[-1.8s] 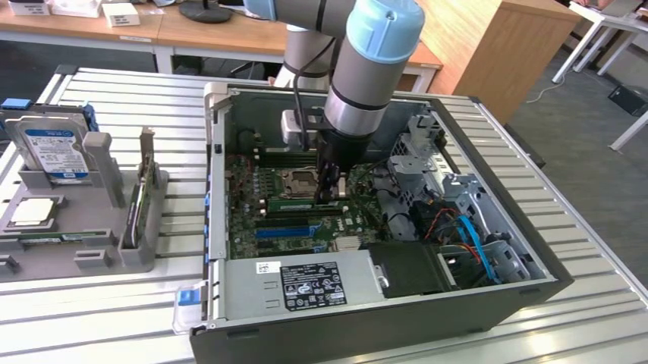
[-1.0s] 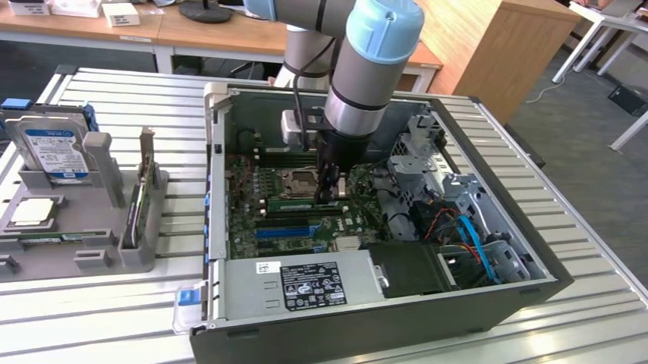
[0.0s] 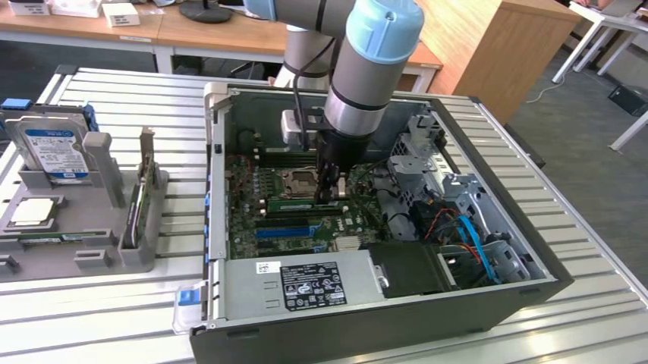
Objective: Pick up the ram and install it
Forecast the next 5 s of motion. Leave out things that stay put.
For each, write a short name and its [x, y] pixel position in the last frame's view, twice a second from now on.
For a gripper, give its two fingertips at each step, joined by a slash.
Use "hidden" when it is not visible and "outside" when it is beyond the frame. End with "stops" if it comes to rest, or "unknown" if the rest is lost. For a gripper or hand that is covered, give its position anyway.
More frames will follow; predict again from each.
black robot gripper: [322, 203]/[322, 200] [322, 204]/[322, 201] [322, 204]/[322, 201] [322, 205]/[322, 202] [322, 205]/[322, 202] [322, 206]/[322, 202] [322, 207]/[321, 201] [322, 208]/[321, 201] [322, 209]/[321, 200] [323, 206]/[322, 194] [326, 199]/[325, 187]

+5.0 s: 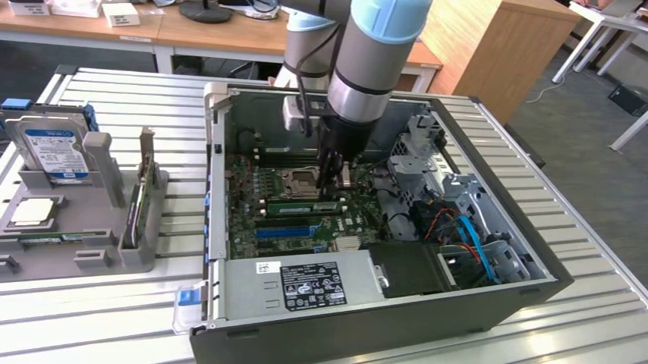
black robot gripper: [326, 199]/[325, 187] [327, 195]/[326, 183] [327, 193]/[326, 181] [327, 193]/[326, 181] [327, 193]/[326, 181] [326, 190]/[326, 185] [326, 189]/[326, 186] [327, 189]/[327, 186] [334, 188]/[334, 185] [339, 189]/[339, 186] [342, 189]/[342, 186]

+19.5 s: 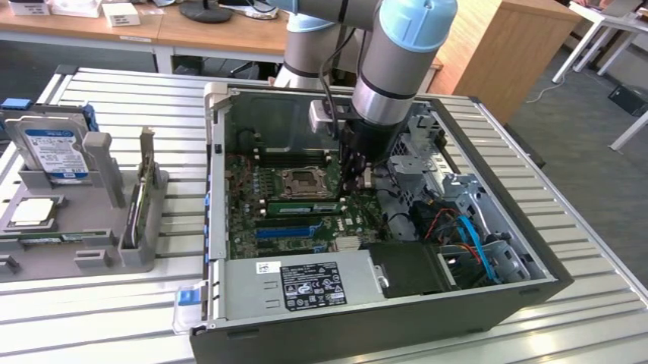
black robot gripper: [346, 194]/[346, 191] [342, 194]/[342, 191] [338, 194]/[338, 191] [334, 194]/[334, 191] [324, 194]/[324, 191] [307, 195]/[307, 192] [302, 196]/[302, 193] [297, 196]/[297, 193] stops

